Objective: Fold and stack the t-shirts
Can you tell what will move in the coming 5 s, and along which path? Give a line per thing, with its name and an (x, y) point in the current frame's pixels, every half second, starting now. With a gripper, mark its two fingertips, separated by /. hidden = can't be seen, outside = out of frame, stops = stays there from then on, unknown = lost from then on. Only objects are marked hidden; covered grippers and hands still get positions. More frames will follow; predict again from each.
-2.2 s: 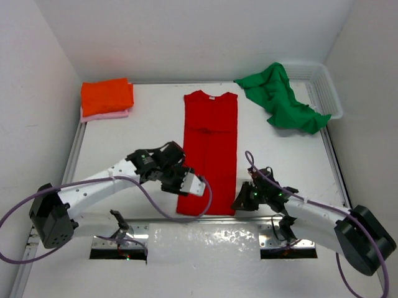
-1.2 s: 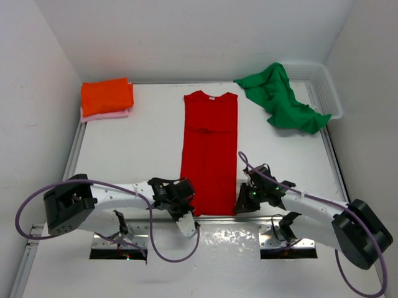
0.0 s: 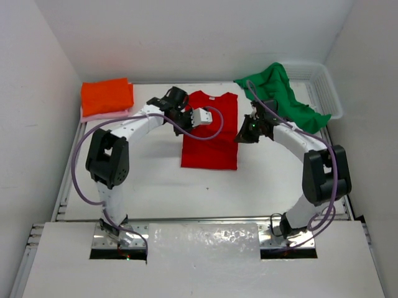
red t-shirt: (210, 131) (210, 130) (210, 130) (210, 130) (210, 130) (210, 129) (210, 129) (210, 129) (210, 128) (206, 141) (198, 165)
robot's left gripper: (189, 132)/(189, 132) (191, 129)/(191, 129) (187, 121)/(189, 127) (172, 100)/(176, 106) (186, 157)/(188, 162) (186, 155)/(188, 161) (180, 150)/(180, 160) (185, 152)/(185, 163) (187, 158)/(187, 158) (181, 166)/(181, 166) (168, 195)/(168, 195)
robot's right gripper: (235, 139)/(235, 139) (234, 133)/(234, 133) (234, 126)/(235, 126) (243, 121)/(243, 121) (224, 135)/(224, 135) (233, 121)/(233, 121) (237, 136)/(247, 138) (230, 162)/(239, 165) (229, 163)/(229, 163) (230, 171)/(230, 171) (227, 195)/(227, 195)

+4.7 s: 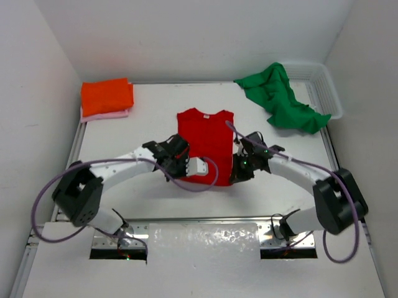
red t-shirt: (205, 148) (197, 164) (196, 160) (198, 155) (198, 152) (197, 151) (197, 151) (196, 147) stops
robot's left gripper: (178, 178)/(178, 178) (166, 189)/(166, 189) (171, 149)/(171, 149) (177, 132)/(177, 132) (174, 134)/(174, 134) (160, 123)/(166, 127) (176, 131)/(177, 131) (172, 135)/(176, 137) (146, 104)/(162, 110) (129, 92)/(149, 100) (155, 149)/(171, 151)
robot's right gripper: (229, 181)/(229, 181) (225, 187)/(225, 187) (225, 154)/(225, 154) (230, 140)/(230, 140) (226, 136)/(226, 136) (227, 112)/(232, 114) (221, 131)/(221, 131) (219, 134)/(219, 134) (224, 128)/(229, 129) (232, 138)/(242, 139) (225, 144)/(235, 145)

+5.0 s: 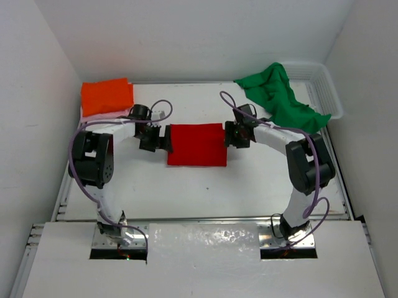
red t-shirt: (197, 145) (197, 145) (192, 145) (173, 134) (154, 111) (139, 97) (126, 96) (115, 99) (103, 103) (99, 104) (98, 105)
robot's left gripper: (156, 150)/(172, 151) (171, 149)/(181, 145) (177, 150)/(177, 150) (150, 124)/(151, 124) (138, 98)/(139, 98) (128, 84)/(128, 84) (108, 73)/(108, 73) (93, 84)/(93, 84) (74, 108)/(82, 106) (75, 91)/(88, 91) (106, 83)/(117, 84)
robot's right gripper: (225, 144)/(235, 146) (220, 147)/(229, 150) (218, 146)/(227, 150) (228, 145)/(238, 147) (232, 144)/(242, 146) stops

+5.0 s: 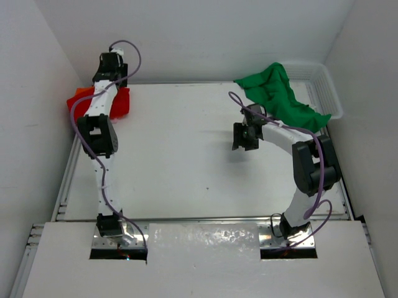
robot's left gripper: (106, 80)/(118, 81) (109, 89)/(116, 89) (113, 93)/(118, 93) (117, 95)/(117, 95) (125, 83)/(125, 83) (127, 96)/(135, 98) (133, 93)/(143, 96) (116, 116)/(128, 120) (127, 180)/(136, 187) (136, 174)/(144, 182) (140, 171)/(147, 179)
robot's right gripper: (233, 147)/(243, 149) (235, 151)/(245, 153) (235, 153)/(246, 155) (236, 153)/(246, 155) (236, 153)/(246, 155) (236, 154)/(246, 155) (237, 154)/(248, 155) (241, 148)/(252, 150) (251, 168)/(264, 170) (250, 158)/(262, 161) (281, 64)/(294, 70)

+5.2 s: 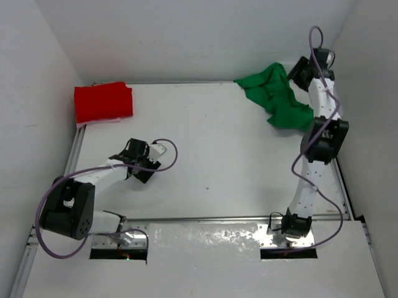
green t-shirt: (281, 101) (279, 99) (278, 99) (287, 93) (287, 68) (196, 126) (164, 170) (164, 170) (174, 168) (195, 155) (195, 148)
robot's left gripper: (139, 170)/(147, 177) (138, 165)/(145, 171) (136, 161)/(142, 167) (135, 159)/(142, 165) (136, 156)/(142, 161) (116, 123)/(126, 126) (101, 138)/(113, 140) (116, 187)/(125, 195) (127, 160)/(127, 160) (125, 116)/(125, 117) (133, 126)/(142, 131)
robot's right gripper: (290, 76)/(299, 84) (284, 83)/(292, 93) (284, 94)/(284, 94) (303, 64)/(303, 64) (301, 12)/(301, 12) (213, 67)/(217, 67) (207, 141)/(209, 140) (180, 188)/(191, 176) (203, 173)/(203, 173) (250, 106)/(250, 106) (225, 97)/(242, 97)

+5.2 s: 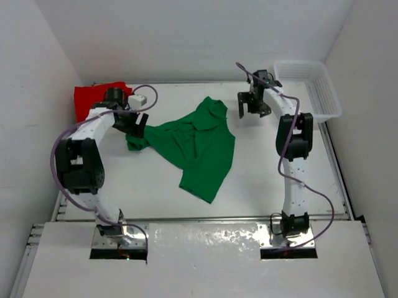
green t-shirt: (195, 146) (195, 146) (195, 146) (195, 144) (168, 121) (137, 143) (130, 154) (187, 146) (224, 186) (219, 188) (208, 184)
robot's left gripper: (128, 130)/(142, 136) (123, 135)/(132, 141) (125, 131)/(133, 134) (131, 141)/(131, 141) (102, 92)/(102, 92) (95, 105)/(95, 105) (139, 90)/(139, 90) (243, 99)/(243, 99) (171, 134)/(171, 134) (142, 148)/(142, 148) (147, 158)/(147, 158)
robot's right gripper: (239, 115)/(257, 116) (204, 167)/(214, 155) (203, 193)/(211, 180) (208, 184)/(208, 184) (256, 125)/(256, 125) (240, 122)/(243, 120) (212, 147)/(218, 143) (273, 130)/(282, 132) (255, 142)/(268, 142) (246, 169)/(257, 167) (241, 167)/(248, 169)

